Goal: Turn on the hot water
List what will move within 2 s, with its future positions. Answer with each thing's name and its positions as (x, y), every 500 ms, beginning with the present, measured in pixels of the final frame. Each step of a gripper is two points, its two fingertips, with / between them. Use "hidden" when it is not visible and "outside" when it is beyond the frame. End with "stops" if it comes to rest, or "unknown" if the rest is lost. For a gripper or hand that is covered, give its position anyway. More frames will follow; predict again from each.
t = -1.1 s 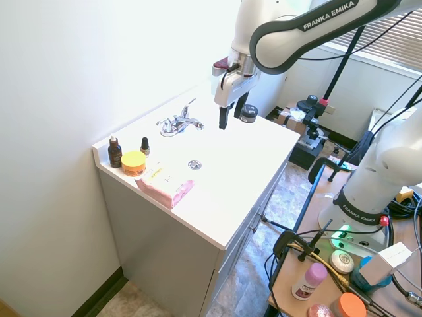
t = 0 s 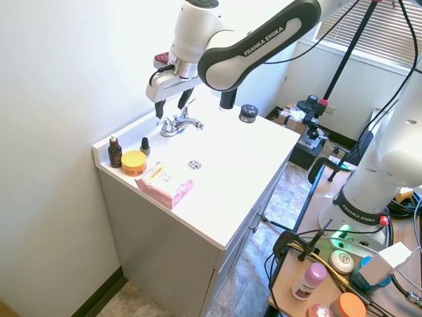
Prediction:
robot gripper: (160, 118)/(180, 109) (152, 125)/(173, 115) (145, 131)/(165, 121) (142, 135)/(162, 125) (155, 131)/(175, 123)

